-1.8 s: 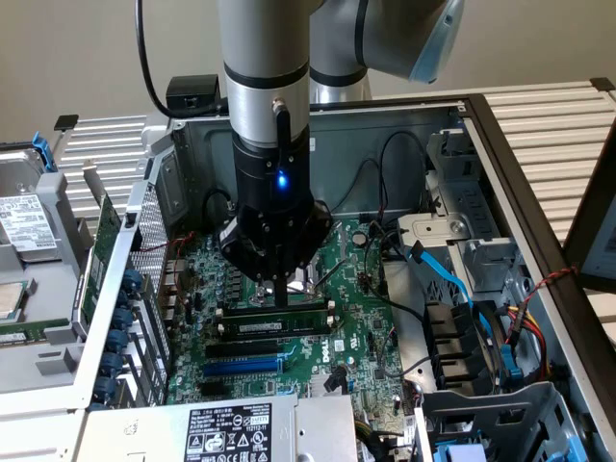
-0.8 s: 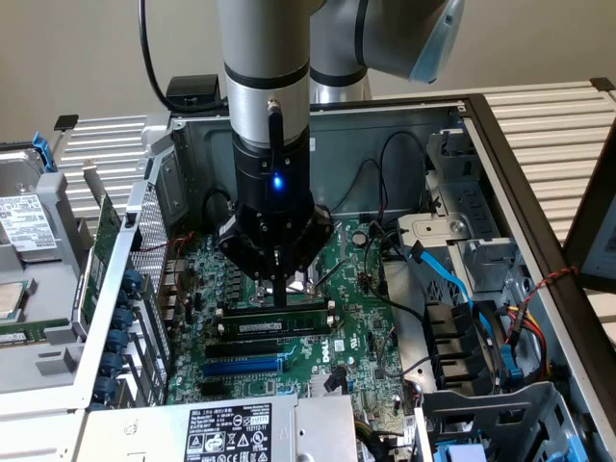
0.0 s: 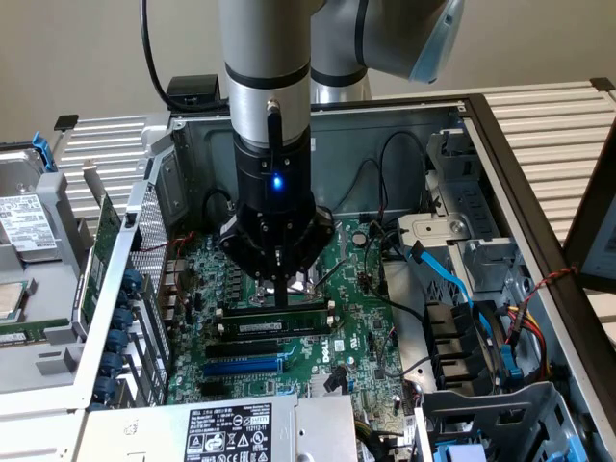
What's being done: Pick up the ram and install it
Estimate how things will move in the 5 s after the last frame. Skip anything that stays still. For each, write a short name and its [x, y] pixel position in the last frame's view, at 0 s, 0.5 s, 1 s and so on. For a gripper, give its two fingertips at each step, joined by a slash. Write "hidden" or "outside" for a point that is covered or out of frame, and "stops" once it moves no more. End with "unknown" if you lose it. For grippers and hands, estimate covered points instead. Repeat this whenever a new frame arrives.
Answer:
black robot gripper: [278, 307]/[285, 307] [286, 307]/[293, 307] [294, 308]/[300, 308] [302, 308]/[308, 308] [309, 308]/[316, 308] [311, 310]/[318, 310] [311, 313]/[318, 313] [312, 315]/[319, 315] [312, 316]/[319, 316] [312, 317]/[319, 317] [308, 309]/[315, 309]

